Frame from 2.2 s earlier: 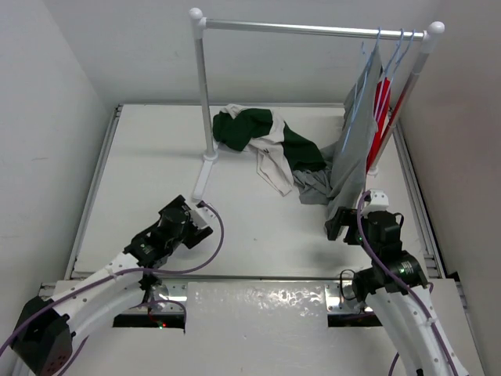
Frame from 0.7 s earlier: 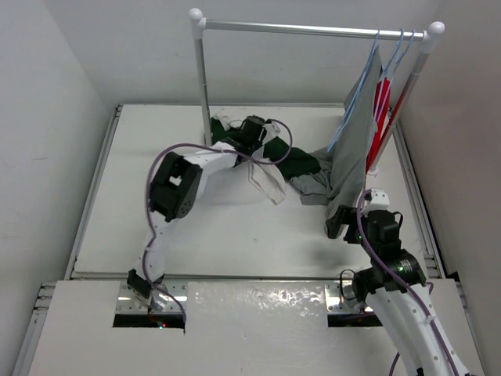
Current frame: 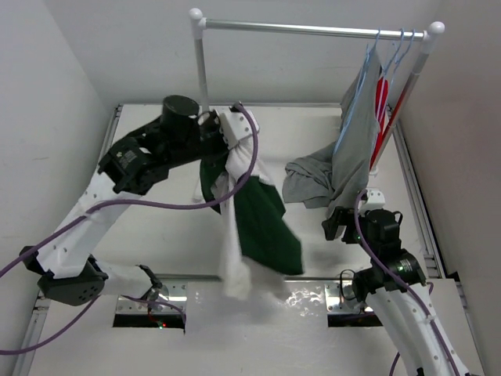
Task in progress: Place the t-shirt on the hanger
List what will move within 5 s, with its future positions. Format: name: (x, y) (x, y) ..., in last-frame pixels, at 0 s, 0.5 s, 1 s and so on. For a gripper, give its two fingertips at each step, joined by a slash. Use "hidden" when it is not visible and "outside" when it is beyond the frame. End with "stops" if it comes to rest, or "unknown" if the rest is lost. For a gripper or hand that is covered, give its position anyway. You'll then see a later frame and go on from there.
green and white t-shirt: (249, 215) (255, 163) (253, 177) (252, 183) (252, 185) (252, 186) (251, 186) (251, 181) (254, 168) (252, 175) (247, 202)
robot's left gripper: (237, 137)/(238, 139) (244, 108)/(245, 109) (219, 210)/(215, 239) (210, 181)/(225, 204) (207, 180)/(223, 200) (203, 169)/(221, 187) (216, 178)/(217, 178) (219, 176)/(232, 190) (230, 152)/(232, 153) (212, 196)/(217, 213) (189, 168)/(205, 182)
robot's right gripper: (323, 222)/(350, 222) (322, 219)/(349, 217) (319, 220)/(345, 217) (313, 218)/(322, 215) (295, 233)/(306, 228) (265, 212)/(287, 199) (273, 201)/(274, 200) (274, 204)/(274, 204) (276, 170)/(276, 170) (265, 252)/(278, 232) (253, 199)/(261, 194)

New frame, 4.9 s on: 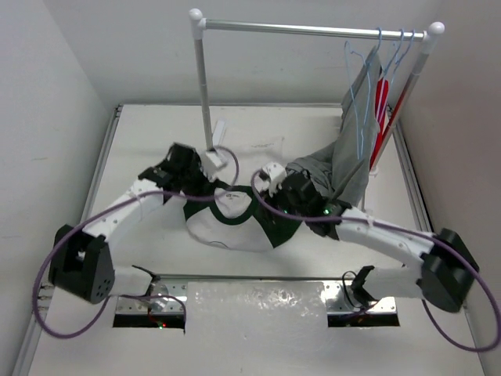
blue wire hanger: (361, 92) (361, 92) (361, 92) (361, 92) (361, 92) (361, 92) (360, 92) (351, 92) (325, 123) (286, 187) (267, 198)
robot's left gripper: (194, 180)/(207, 196) (205, 177)/(221, 189) (210, 184)/(211, 184) (209, 172)/(210, 172) (208, 173)/(209, 174) (208, 173)/(209, 174) (208, 174)/(209, 175) (207, 174)/(208, 175) (208, 174)/(209, 175) (202, 173)/(208, 178) (196, 165)/(202, 170)
robot's right gripper: (257, 211)/(264, 206) (249, 195)/(259, 191) (260, 193)/(261, 192) (253, 184)/(274, 167) (344, 71)/(363, 67) (361, 80)/(378, 78) (365, 87)/(366, 87) (368, 73)/(368, 73) (292, 139)/(293, 138) (284, 192)/(284, 191) (263, 196)/(263, 195)

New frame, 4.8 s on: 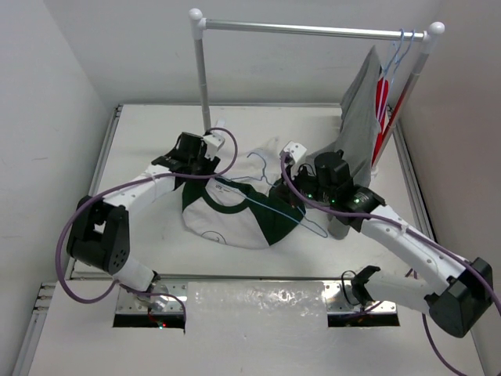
blue wire hanger: (272, 196) (261, 200) (258, 200) (259, 198) (262, 195) (258, 202) (253, 204) (252, 204) (250, 196) (245, 169) (237, 157)
robot's left gripper: (195, 170)/(207, 177) (198, 171)/(205, 176) (200, 177)/(204, 180) (203, 173)/(204, 174) (219, 176)/(220, 177) (234, 177)/(235, 177) (212, 162)/(226, 189) (208, 174)/(216, 202) (227, 173)/(232, 196) (226, 179)/(227, 180) (215, 167)/(216, 167)
robot's right gripper: (271, 191)/(271, 191) (261, 195)/(262, 195) (259, 194)/(259, 193) (258, 194)/(258, 194) (253, 185)/(254, 185) (252, 185)/(253, 185) (251, 192)/(251, 192) (250, 194)/(251, 194) (248, 198)/(248, 198) (239, 173)/(252, 158) (255, 165)/(270, 162)

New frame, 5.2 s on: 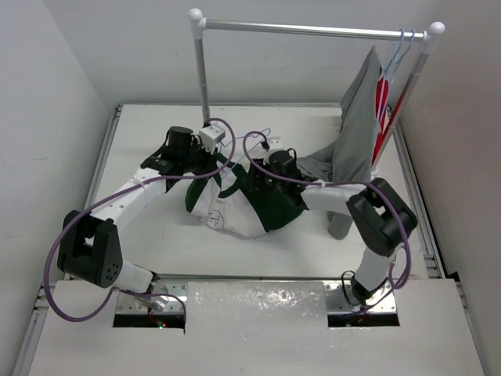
green and white t-shirt: (247, 193) (246, 193) (250, 190) (253, 190) (255, 187) (255, 187) (255, 188) (254, 189) (254, 190) (254, 196) (255, 194)
blue wire hanger: (234, 155) (236, 155) (242, 159) (253, 169) (256, 167) (255, 168) (253, 170) (252, 172) (255, 175) (259, 187) (259, 186)
robot's left gripper: (216, 166)/(217, 167) (217, 166)/(218, 167) (215, 167)/(216, 168) (216, 176)/(217, 178) (209, 173)/(209, 175) (217, 178)/(218, 179) (217, 176)/(218, 177) (221, 176)/(221, 177) (224, 178)/(224, 178) (234, 176)/(234, 177) (236, 168)/(237, 174)
robot's right gripper: (243, 180)/(255, 178) (233, 180)/(243, 179) (270, 182)/(270, 182) (300, 171)/(300, 171) (301, 164)/(302, 164) (299, 169)/(300, 169) (293, 185)/(314, 177) (258, 166)/(273, 144) (259, 173)/(265, 162) (260, 183)/(260, 182) (261, 178)/(261, 177)

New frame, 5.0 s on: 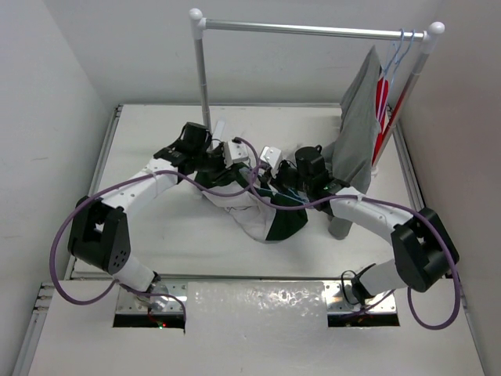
blue wire hanger: (259, 186) (259, 186) (259, 187) (254, 178) (246, 164) (246, 166) (246, 164) (254, 170) (257, 173) (258, 175) (259, 177)
robot's left gripper: (236, 169)/(237, 175) (240, 170)/(241, 175) (246, 172)/(247, 179) (246, 175)/(246, 177) (234, 163)/(235, 164) (234, 169)/(235, 170) (233, 166)/(234, 167) (226, 174)/(226, 175) (220, 183)/(220, 184) (226, 181)/(226, 182) (234, 175)/(237, 184)
robot's right gripper: (261, 177)/(261, 177) (255, 179)/(256, 178) (256, 180)/(256, 180) (256, 179)/(256, 178) (267, 156)/(291, 146) (263, 174)/(280, 176) (261, 185)/(268, 186) (290, 174)/(291, 174) (300, 166)/(301, 166) (301, 168)/(302, 168) (304, 177)/(305, 177)

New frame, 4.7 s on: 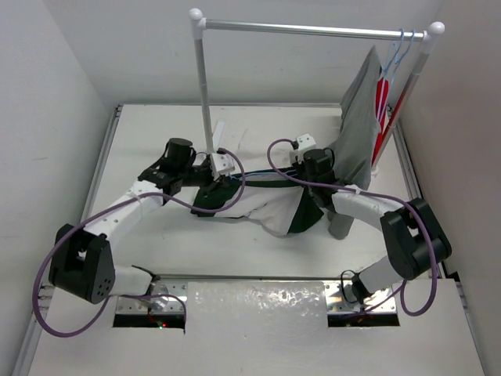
green and white t-shirt: (260, 190) (260, 192) (259, 194) (257, 193) (258, 197) (258, 199) (259, 202) (261, 200) (267, 195) (276, 185) (285, 172)
blue wire hanger: (258, 176) (259, 178) (258, 179) (255, 184) (250, 189) (249, 190) (252, 189) (264, 182) (275, 168) (283, 153) (300, 143)
robot's left gripper: (230, 182)/(230, 184) (237, 173)/(240, 182) (244, 189)/(244, 190) (241, 187)/(242, 188) (239, 195)/(239, 196) (240, 195)/(240, 196) (237, 192)/(237, 193) (230, 180)/(231, 182) (218, 159)/(221, 175) (223, 165)/(223, 166) (215, 113)/(216, 114)
robot's right gripper: (303, 170)/(304, 170) (304, 180)/(305, 179) (299, 179)/(299, 179) (273, 165)/(273, 164) (273, 173)/(288, 151) (260, 193)/(265, 178) (254, 193)/(254, 193) (273, 186)/(274, 186) (287, 171)/(288, 170) (299, 153)/(299, 153) (319, 142)/(320, 142)

